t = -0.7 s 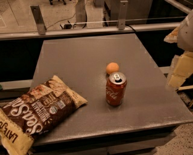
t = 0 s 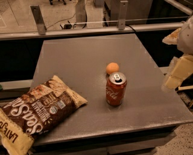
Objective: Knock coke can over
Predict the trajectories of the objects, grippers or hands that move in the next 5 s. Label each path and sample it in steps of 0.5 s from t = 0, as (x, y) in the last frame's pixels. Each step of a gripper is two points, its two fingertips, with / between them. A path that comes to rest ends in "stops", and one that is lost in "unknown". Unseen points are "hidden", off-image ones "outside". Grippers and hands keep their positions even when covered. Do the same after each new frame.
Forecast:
robot gripper: (163, 41)/(165, 90) (152, 49)/(149, 95) (141, 58)/(134, 100) (141, 59)/(133, 100) (141, 61)/(133, 100) (142, 62)/(135, 97) (139, 59)/(131, 98) (131, 58)/(123, 100) (120, 60)/(114, 104) (112, 69)/(109, 107) (112, 75)/(108, 101)

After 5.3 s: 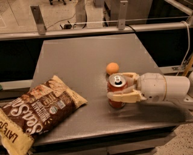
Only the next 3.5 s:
red Coca-Cola can: (117, 91) (129, 79) (132, 72) (133, 73) (137, 86) (139, 94) stops
robot gripper: (115, 76)/(109, 96) (124, 65)/(120, 84) (122, 62)/(123, 81) (119, 66)/(125, 86) (122, 78)/(131, 99) (124, 84)/(139, 109) (125, 78)/(149, 112) (125, 74)/(156, 114)

